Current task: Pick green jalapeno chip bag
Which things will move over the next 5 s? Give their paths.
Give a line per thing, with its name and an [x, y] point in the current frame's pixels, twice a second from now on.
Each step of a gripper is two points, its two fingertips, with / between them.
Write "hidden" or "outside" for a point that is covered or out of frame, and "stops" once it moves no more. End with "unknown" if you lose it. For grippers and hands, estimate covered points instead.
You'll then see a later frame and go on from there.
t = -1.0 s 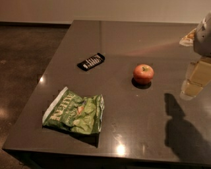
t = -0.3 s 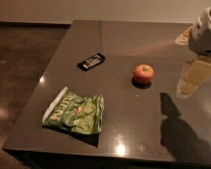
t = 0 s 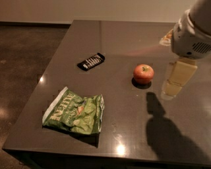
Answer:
green jalapeno chip bag: [75, 113] [75, 113] [75, 113] [75, 113] [75, 113] [75, 113] [74, 111] [72, 107] [73, 105] [76, 103] [81, 101]
robot gripper: [167, 97]/[161, 43] [146, 109]/[137, 53] [127, 126]/[114, 69] [114, 134]/[98, 78] [104, 140]/[88, 85] [101, 141]/[84, 89] [97, 129]/[86, 97] [94, 115]/[90, 103] [95, 106]/[93, 98] [97, 100]/[95, 93] [96, 90]/[94, 83]

